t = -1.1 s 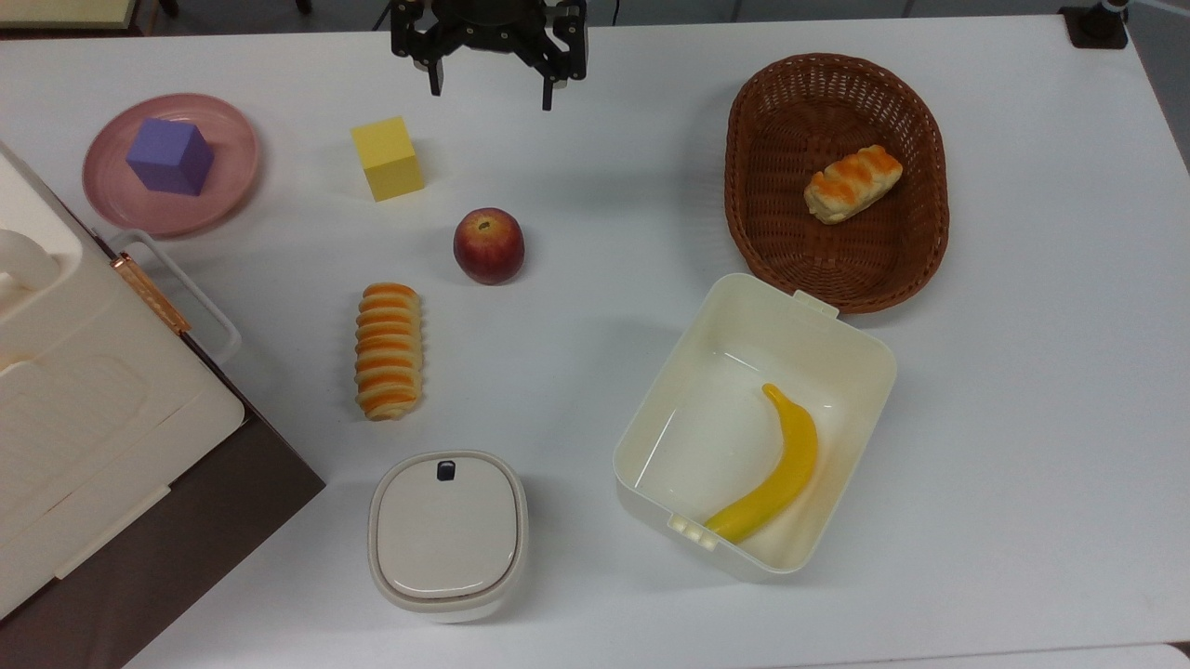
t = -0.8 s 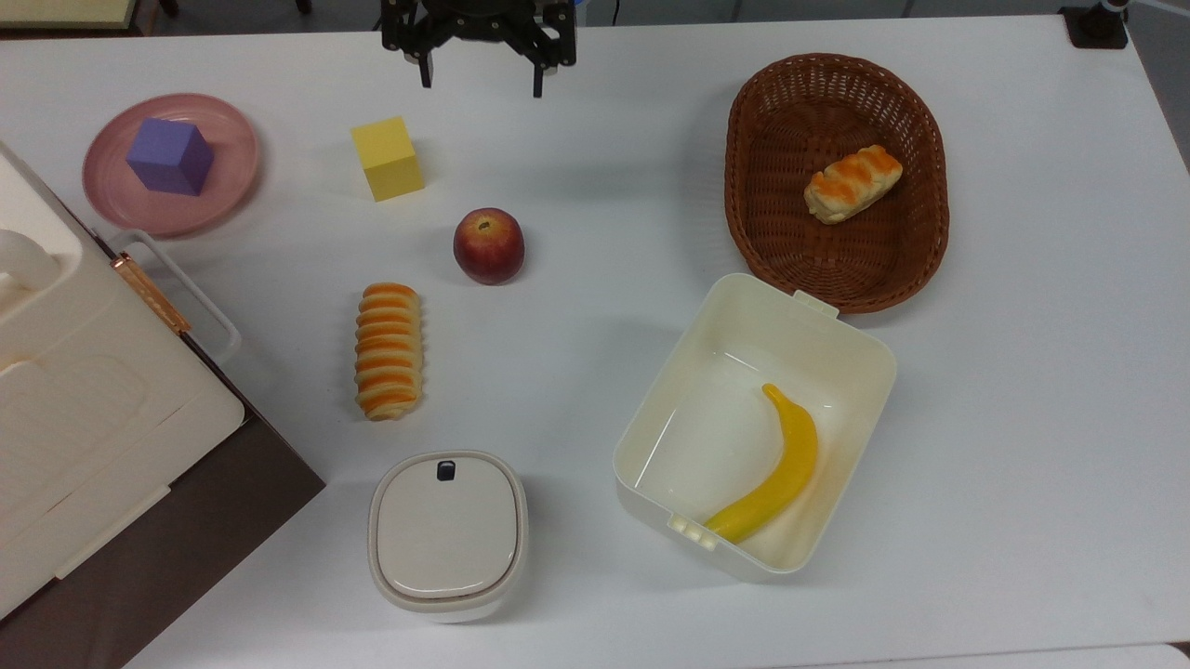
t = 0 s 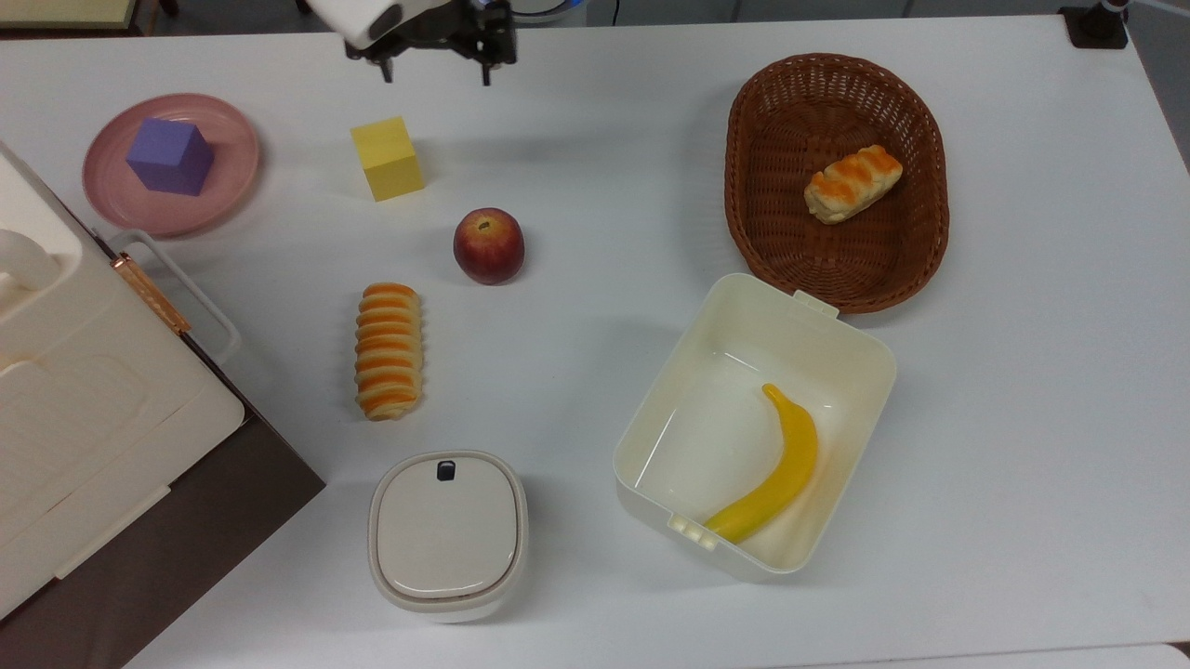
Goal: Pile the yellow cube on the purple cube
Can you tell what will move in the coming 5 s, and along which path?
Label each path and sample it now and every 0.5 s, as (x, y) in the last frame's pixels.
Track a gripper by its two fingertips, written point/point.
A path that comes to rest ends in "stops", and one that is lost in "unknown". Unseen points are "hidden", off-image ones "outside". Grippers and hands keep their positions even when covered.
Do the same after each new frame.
yellow cube: (389, 158) (389, 158) (389, 158) (389, 159) (389, 161) (382, 174) (324, 161) (233, 113) (167, 106) (153, 118) (151, 126)
gripper: (391, 74)/(480, 76) (328, 112)/(408, 105) (327, 142)/(399, 123) (327, 146)/(397, 119) (332, 144)/(399, 111) (349, 171)/(402, 149) (303, 168)/(350, 153) (206, 104)/(255, 91) (136, 94)/(186, 84) (118, 115)/(173, 104) (85, 106)/(170, 91)

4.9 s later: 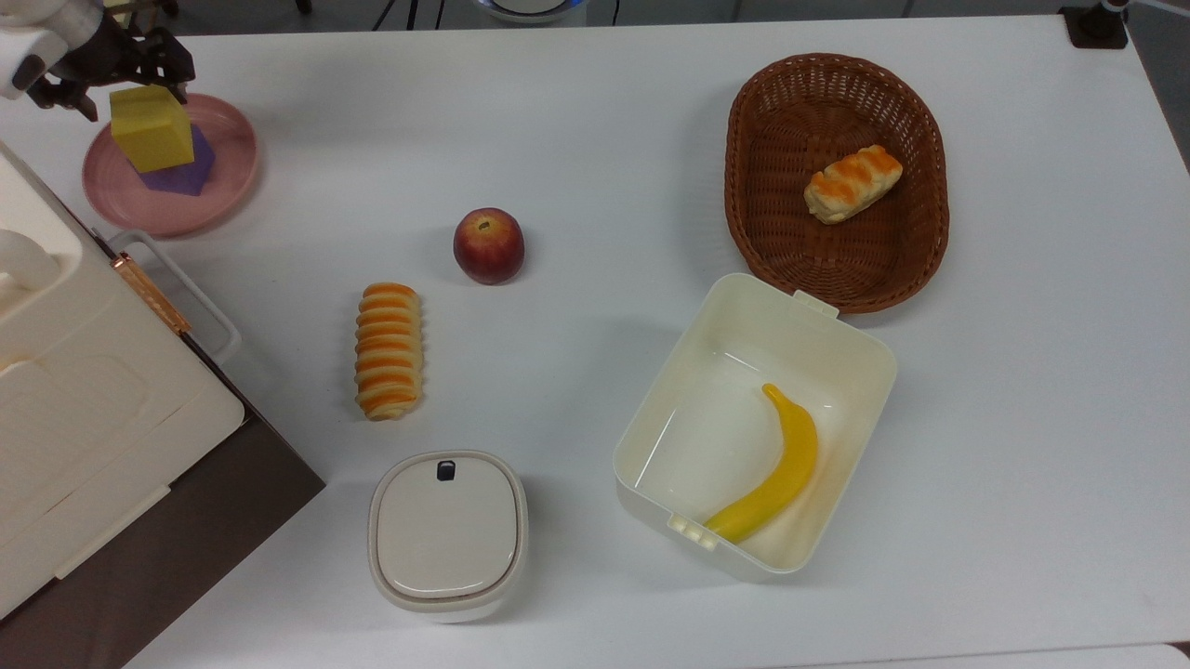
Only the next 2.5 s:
gripper: (94, 111)/(177, 96) (66, 57)/(160, 50) (255, 116)/(356, 124) (366, 92)/(470, 103) (417, 73)/(520, 80) (442, 45)/(547, 51)

